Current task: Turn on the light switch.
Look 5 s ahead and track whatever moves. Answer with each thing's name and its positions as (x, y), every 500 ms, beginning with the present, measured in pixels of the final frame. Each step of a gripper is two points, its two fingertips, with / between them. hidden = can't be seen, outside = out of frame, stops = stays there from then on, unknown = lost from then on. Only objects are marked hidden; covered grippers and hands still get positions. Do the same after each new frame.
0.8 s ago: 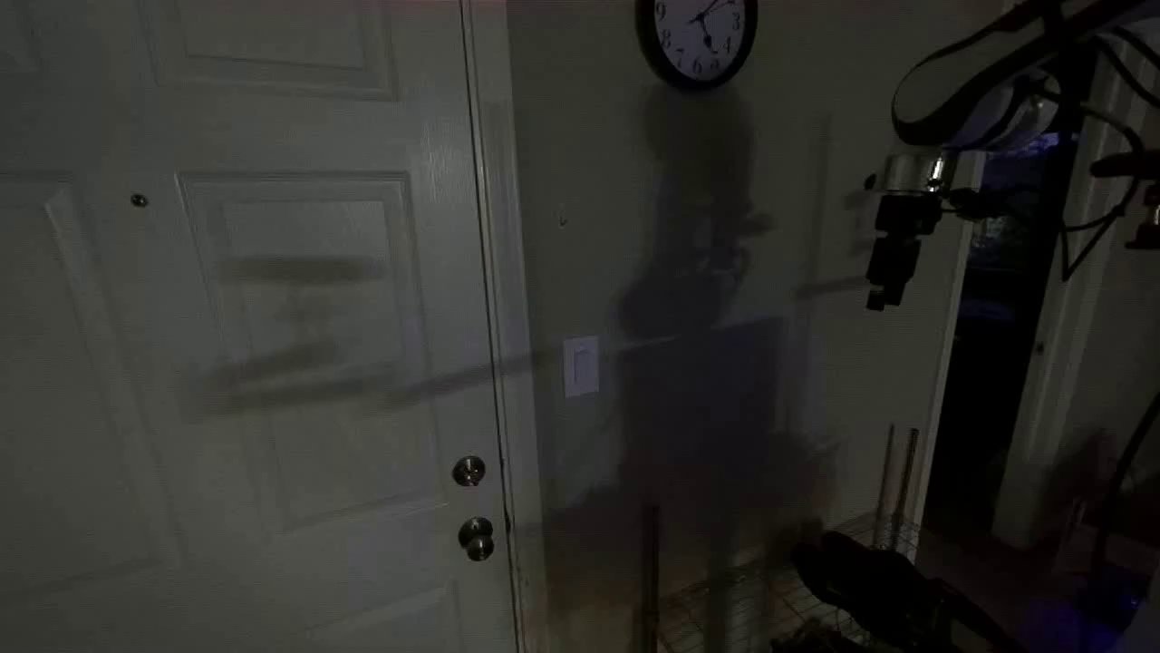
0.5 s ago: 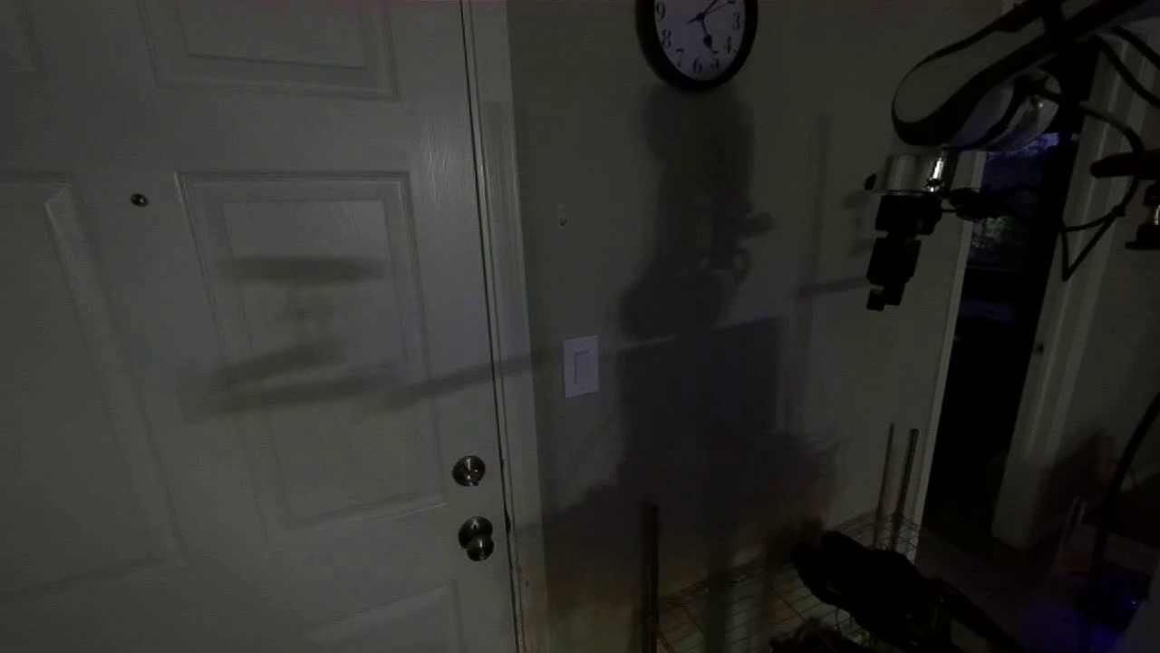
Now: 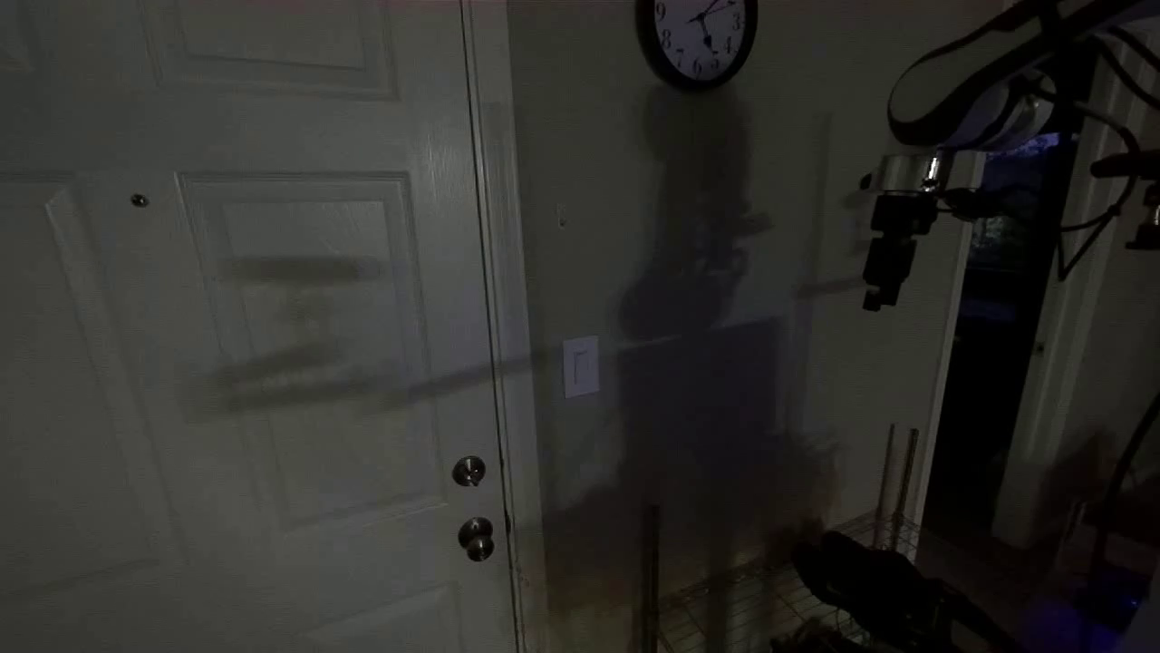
black robot gripper: (870, 308)/(890, 303) (800, 328)/(816, 320) (721, 347)/(734, 338) (668, 362)/(683, 348) (643, 377)/(666, 357) (629, 380)/(658, 359) (617, 378)/(650, 358) (611, 377)/(643, 359) (617, 377)/(638, 363) (611, 375)/(620, 368) (594, 380)/(600, 376)

